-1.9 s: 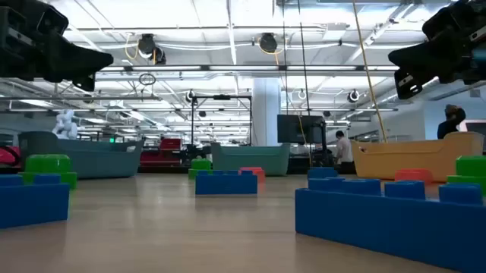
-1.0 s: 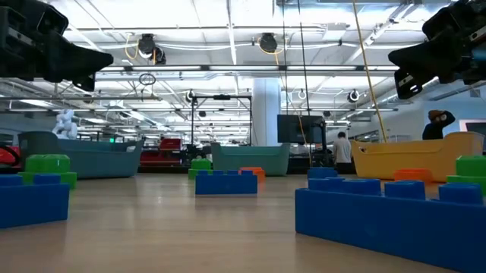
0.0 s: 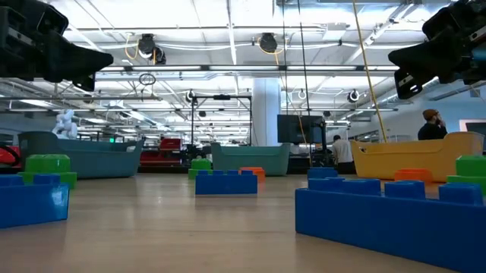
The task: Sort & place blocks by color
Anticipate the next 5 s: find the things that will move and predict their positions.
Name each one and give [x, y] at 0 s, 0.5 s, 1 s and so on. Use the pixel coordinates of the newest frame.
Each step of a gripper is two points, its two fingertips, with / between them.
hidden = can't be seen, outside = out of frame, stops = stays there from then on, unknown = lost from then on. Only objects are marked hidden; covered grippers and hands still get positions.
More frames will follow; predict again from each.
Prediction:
robot's right gripper: [392, 66]/[392, 66] [392, 66]/[392, 66] [392, 66]/[392, 66] [392, 66]/[392, 66] [392, 66]/[392, 66] [392, 66]/[392, 66] [392, 66]/[392, 66] [392, 66]/[392, 66] [392, 66]/[392, 66] [392, 66]/[392, 66] [391, 56]/[391, 56]

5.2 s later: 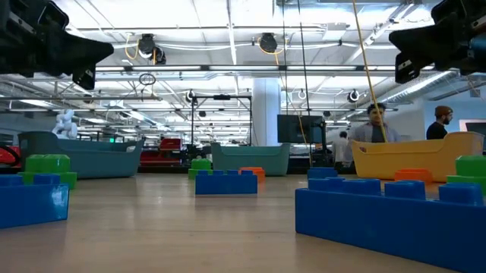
robot's left gripper: [112, 49]/[111, 48] [118, 41]/[117, 39] [137, 47]/[134, 28] [175, 68]/[182, 61] [203, 95]/[207, 92] [204, 113]/[199, 118] [204, 143]/[194, 151] [211, 145]/[196, 155] [212, 149]/[192, 160] [207, 165]/[189, 174] [205, 168]/[195, 173]
robot's right gripper: [390, 45]/[390, 45] [388, 30]/[388, 30] [372, 32]/[370, 40] [338, 52]/[341, 57] [323, 71]/[330, 73] [326, 58]/[329, 59] [321, 51]/[326, 51] [317, 52]/[322, 52] [314, 47]/[320, 48] [314, 46]/[319, 48] [315, 50]/[320, 52]

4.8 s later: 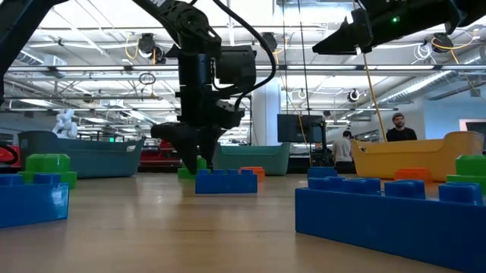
green block: [194, 169] [187, 168] [192, 154] [222, 130] [248, 117] hidden hidden hidden hidden hidden hidden
robot's left gripper: [207, 167]/[193, 174] [197, 165]/[189, 169] [194, 153]/[187, 157] [230, 122]/[226, 126] [266, 104]/[265, 109] [258, 110]/[261, 112] [250, 112]/[258, 115] [257, 77]/[263, 70] [264, 28]/[271, 11] [255, 41]/[262, 27] [255, 52]/[261, 39]
robot's right gripper: [315, 49]/[320, 51] [315, 51]/[320, 53] [316, 53]/[321, 54] [317, 56]/[321, 57] [323, 63]/[329, 62] [324, 60]/[330, 61] [327, 67]/[332, 67] [329, 72]/[335, 73] [335, 80]/[338, 83] [326, 84]/[332, 87] [328, 111]/[329, 113]

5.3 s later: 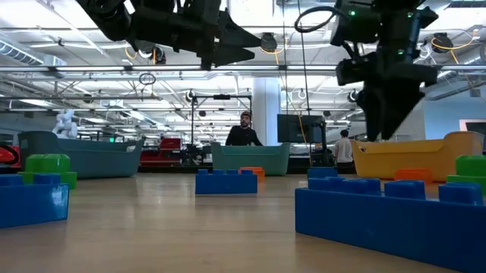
orange block: [413, 177] [413, 177] [413, 177] [414, 177] [416, 175] [371, 133] [393, 122] [401, 124] hidden hidden hidden
robot's left gripper: [255, 55]/[261, 43] [255, 54]/[261, 42] [255, 53]/[261, 41] [255, 53]/[261, 41] [255, 45]/[262, 32] [255, 46]/[262, 32] [255, 49]/[262, 36] [256, 50]/[262, 36] [257, 46]/[263, 31] [245, 35]/[248, 16] [233, 23]/[233, 2]
robot's right gripper: [381, 132]/[369, 134] [417, 140]/[389, 142] [424, 162]/[393, 157] [421, 169]/[397, 163] [416, 171]/[405, 169] [369, 127]/[364, 126] [387, 117]/[388, 114] [393, 119]/[397, 115] [390, 121]/[398, 115] [347, 105]/[358, 112] [307, 73]/[314, 88]

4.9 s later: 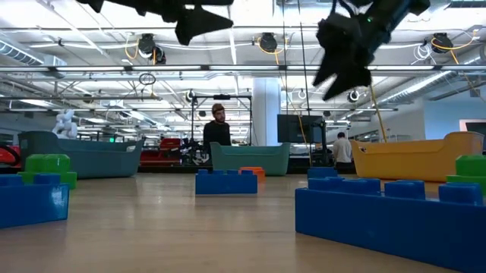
blue block: [226, 183] [226, 183] [226, 183] [226, 183] [226, 183] [226, 183] [227, 182] [228, 181] [224, 160] [173, 93] [120, 94]
robot's left gripper: [233, 23]/[233, 1] [228, 38]/[231, 20] [221, 73]/[229, 64] [228, 94]/[233, 81] [225, 117]/[228, 100] [233, 164]/[237, 162] [224, 179]/[228, 177] [220, 187]/[226, 192] [219, 173]/[224, 176] [175, 83]/[180, 81] [114, 92]/[121, 95]
robot's right gripper: [318, 84]/[327, 97] [293, 90]/[302, 99] [263, 93]/[268, 96] [265, 47]/[270, 53] [282, 18]/[286, 29] [285, 25]/[290, 30] [287, 25]/[293, 29] [289, 33]/[294, 36] [289, 30]/[295, 35] [297, 29]/[302, 33] [296, 26]/[301, 30]

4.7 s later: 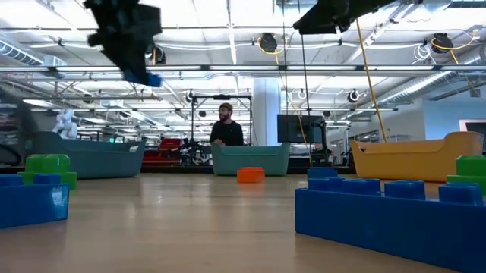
blue block: [142, 78] [106, 105] hidden hidden hidden hidden hidden hidden hidden hidden hidden
green block: [47, 173] [47, 173] [47, 173] [47, 173] [47, 173] [47, 173] [47, 173] [46, 173] [47, 173] [115, 150] [198, 124]
robot's left gripper: [136, 82]/[144, 83] [100, 107]/[108, 111] [82, 122]/[97, 131] [98, 119]/[114, 126] [159, 60]/[154, 50] [105, 92]/[71, 83] [61, 140]/[16, 137] [56, 160]/[6, 160] [51, 193]/[10, 201] [111, 164]/[100, 165] [208, 125]/[209, 126]

